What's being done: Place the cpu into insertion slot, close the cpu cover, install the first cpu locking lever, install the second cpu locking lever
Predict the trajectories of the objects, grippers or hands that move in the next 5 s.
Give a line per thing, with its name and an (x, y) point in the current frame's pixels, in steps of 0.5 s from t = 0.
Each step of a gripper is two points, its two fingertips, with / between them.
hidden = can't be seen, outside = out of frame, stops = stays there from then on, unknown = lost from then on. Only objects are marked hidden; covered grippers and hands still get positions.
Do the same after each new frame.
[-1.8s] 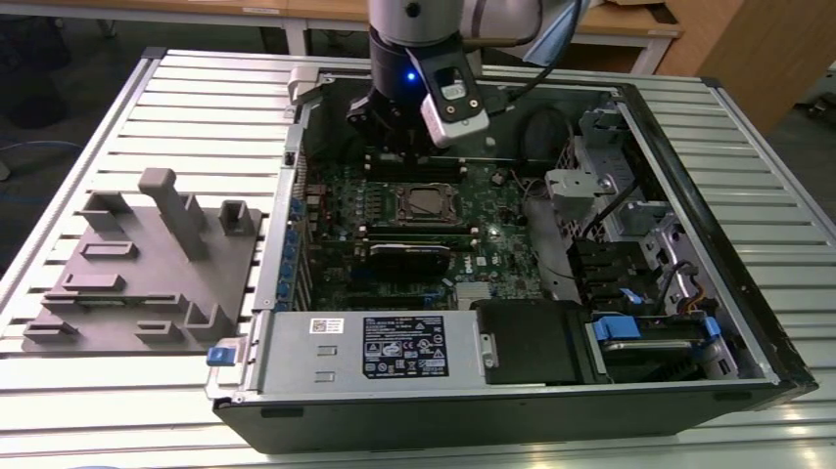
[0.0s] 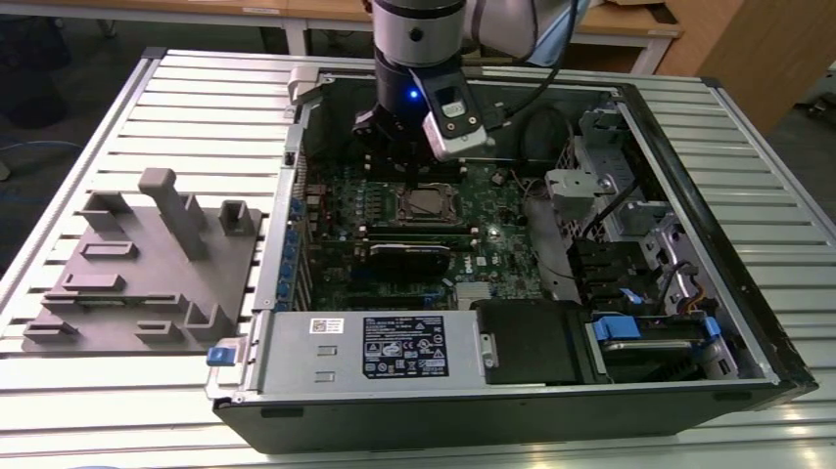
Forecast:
gripper: (412, 186)/(412, 186) (412, 187)/(412, 187) (413, 188)/(413, 188) (413, 192)/(413, 192) (413, 196)/(413, 196) (413, 198)/(413, 198) (413, 199)/(413, 199) stops

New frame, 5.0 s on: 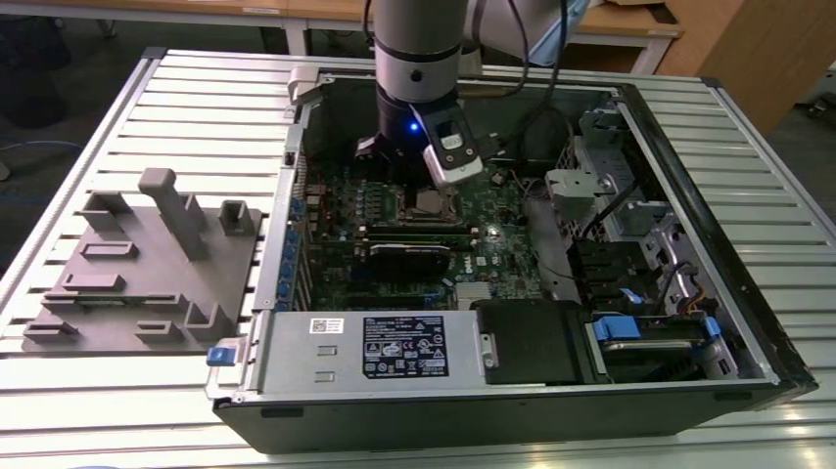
gripper: (411, 205)/(410, 205) (410, 206)/(410, 206) (408, 207)/(408, 207) (406, 209)/(406, 209) (402, 212)/(402, 212) (398, 215)/(398, 215) stops

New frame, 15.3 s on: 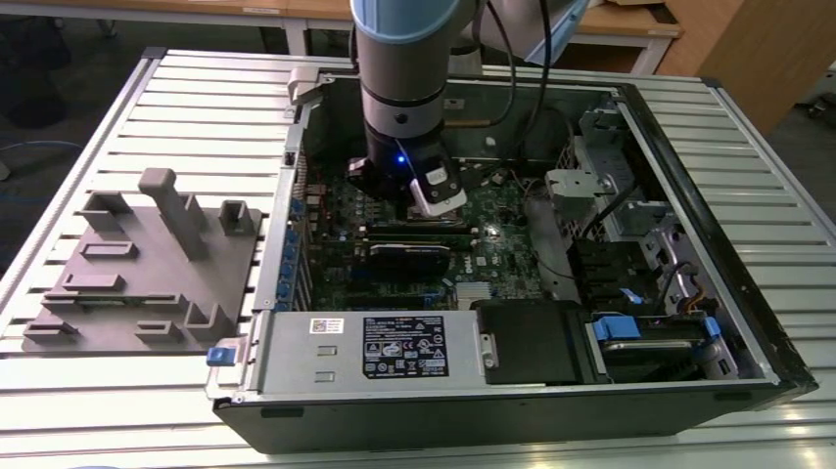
gripper: (402, 215)/(401, 215) (402, 213)/(402, 213) (401, 208)/(401, 208) (401, 203)/(401, 203) (404, 201)/(404, 201) (410, 199)/(410, 199) (417, 200)/(417, 200) (420, 200)/(420, 200) stops

